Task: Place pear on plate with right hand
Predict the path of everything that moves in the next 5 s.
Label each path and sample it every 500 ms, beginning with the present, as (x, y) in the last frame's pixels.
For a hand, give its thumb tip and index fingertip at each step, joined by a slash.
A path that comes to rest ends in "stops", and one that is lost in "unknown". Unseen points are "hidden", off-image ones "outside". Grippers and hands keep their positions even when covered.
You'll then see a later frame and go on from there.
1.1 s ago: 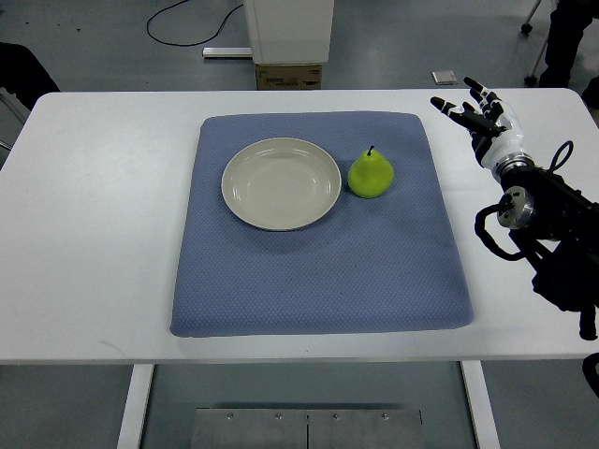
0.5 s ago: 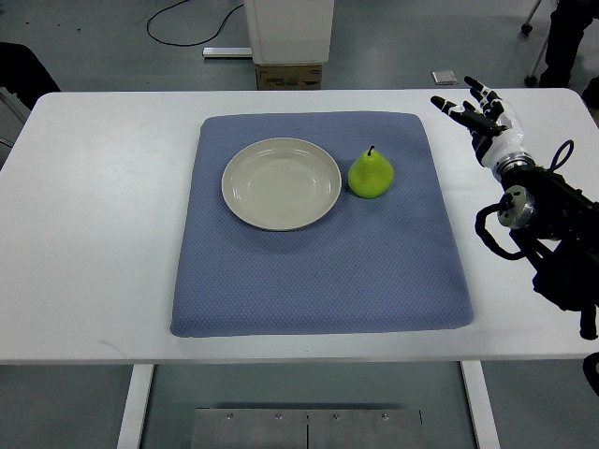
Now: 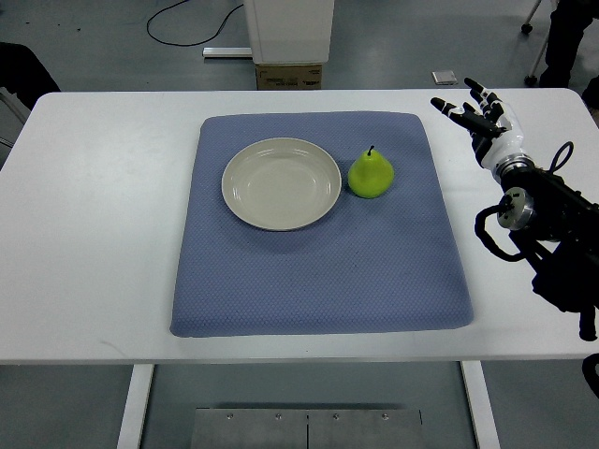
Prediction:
green pear: (371, 174) (371, 174) (371, 174) (371, 174) (371, 174) (371, 174) (371, 174) (370, 170) (369, 158) (364, 140) (329, 116)
black and white robot hand: (432, 100)/(466, 80) (435, 99)/(468, 78) (422, 104)/(455, 79) (400, 114)/(431, 81) (378, 124)/(407, 83) (360, 142)/(385, 95) (349, 166)/(371, 115) (349, 176)/(371, 128) (350, 163)/(372, 123) (347, 145)/(368, 110) (311, 123)/(330, 83)

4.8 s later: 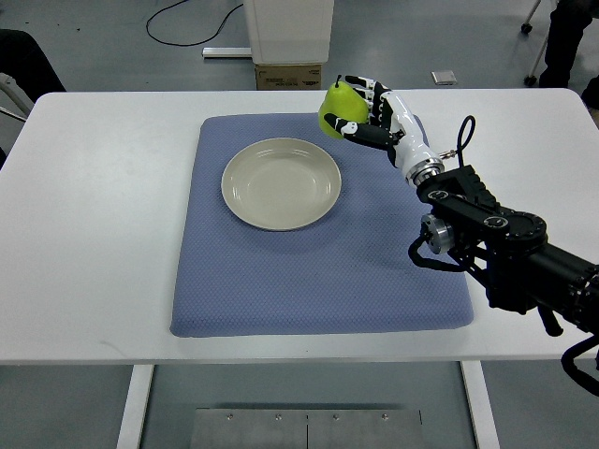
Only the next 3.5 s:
green pear: (343, 110) (308, 123) (288, 161) (290, 185) (295, 183) stops
black and white robot hand: (326, 117)/(346, 79) (292, 131)/(307, 89) (272, 170)/(282, 127) (274, 194)/(282, 152) (275, 196)/(285, 145) (280, 188)/(292, 134) (314, 160)/(334, 111) (358, 138)/(385, 94)

